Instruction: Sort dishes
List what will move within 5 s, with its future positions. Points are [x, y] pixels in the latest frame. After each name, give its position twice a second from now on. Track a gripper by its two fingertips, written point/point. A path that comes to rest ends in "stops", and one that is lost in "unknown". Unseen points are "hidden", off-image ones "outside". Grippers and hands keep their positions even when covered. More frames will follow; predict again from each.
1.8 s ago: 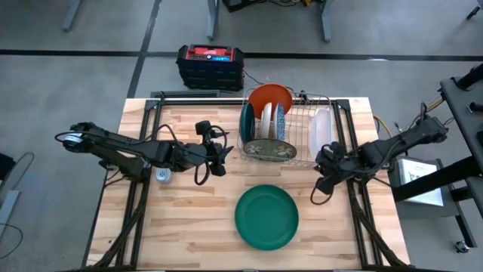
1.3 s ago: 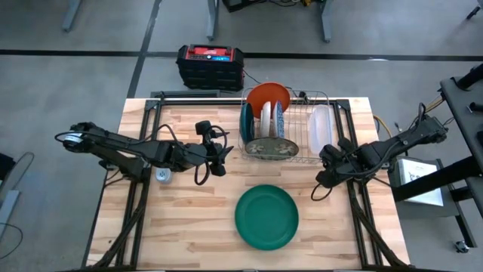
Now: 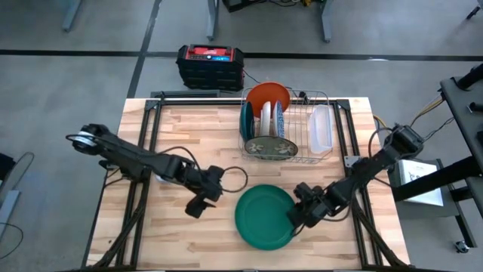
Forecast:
large green plate: [266, 217] [267, 220] [267, 220] [263, 221] [270, 203] [278, 143] [306, 105] [315, 95] [312, 103] [309, 110] [304, 117]
robot's left gripper: [222, 193]/[217, 204] [220, 201]/[214, 213] [220, 202]/[214, 214] [222, 203]/[216, 214] [220, 202]/[214, 213] [225, 183]/[221, 195] [227, 152]/[228, 164] [226, 134]/[229, 146] [225, 123]/[228, 135] [250, 106]/[246, 121] [268, 95]/[262, 108]
robot's right gripper: [293, 210]/[296, 208] [288, 210]/[295, 205] [286, 211]/[293, 206] [284, 205]/[285, 204] [291, 187]/[291, 187] [309, 137]/[309, 137] [334, 96]/[334, 96] [349, 76]/[349, 76] [346, 85]/[346, 85] [339, 100]/[339, 100] [332, 107]/[332, 107]

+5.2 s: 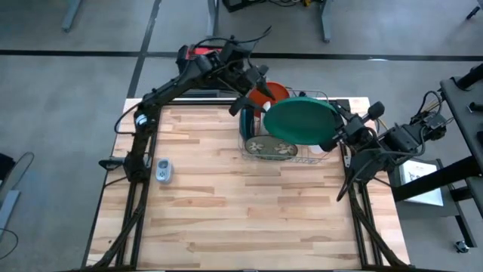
large green plate: [302, 121] [307, 109] [309, 99] [306, 95] [303, 92] [301, 89] [298, 87] [302, 77] [314, 66] [318, 87] [316, 98]
robot's left gripper: [275, 100]/[267, 112] [274, 97]/[265, 109] [280, 86]/[273, 100] [279, 84]/[276, 91] [278, 78]/[277, 81] [276, 69]/[275, 71] [276, 66]/[275, 70] [265, 48]/[261, 58] [246, 37]/[240, 48] [243, 46]/[233, 55] [243, 46]/[233, 55]
robot's right gripper: [332, 105]/[332, 105] [339, 93]/[339, 93] [344, 83]/[344, 83] [341, 80]/[341, 80] [330, 87]/[336, 83] [324, 96]/[338, 86] [322, 95]/[324, 94] [322, 90]/[324, 90] [333, 74]/[335, 74] [333, 95]/[335, 94] [331, 106]/[333, 106]

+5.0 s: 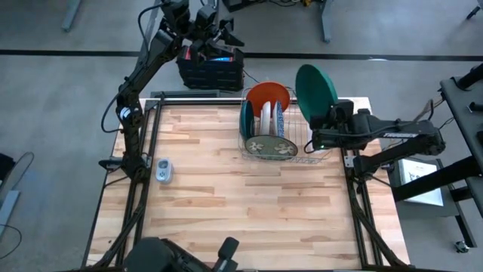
large green plate: [316, 97] [313, 105] [310, 111] [307, 117] [306, 121] [306, 125] stops
robot's left gripper: [243, 46]/[233, 55] [244, 46]/[234, 55] [244, 46]/[234, 55] [244, 46]/[234, 55] [244, 46]/[234, 55] [244, 47]/[235, 56] [243, 52]/[233, 60] [246, 60]/[236, 68] [269, 96]/[257, 108] [281, 138]/[272, 155] [297, 166]/[290, 185]
robot's right gripper: [331, 106]/[333, 106] [327, 113]/[329, 113] [323, 117]/[325, 116] [317, 122]/[319, 121] [316, 122]/[321, 122] [314, 127]/[322, 127] [312, 147]/[321, 146] [325, 150]/[330, 147] [317, 143]/[319, 139] [314, 178]/[314, 176] [303, 194]/[303, 194]

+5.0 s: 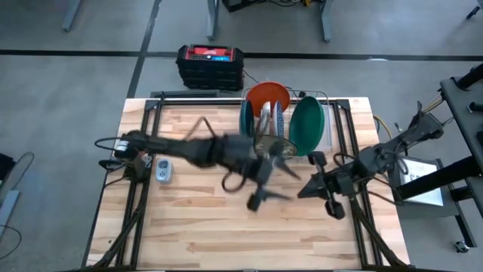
robot's left gripper: [297, 166]/[290, 185] [272, 170]/[269, 189] [235, 158]/[232, 174] [210, 149]/[210, 163] [207, 143]/[208, 153] [199, 125]/[202, 132] [165, 102]/[172, 105] [142, 92]/[150, 93] stops
robot's right gripper: [303, 194]/[303, 194] [283, 186]/[283, 186] [296, 168]/[296, 168] [308, 160]/[308, 160] [305, 159]/[305, 159] stops

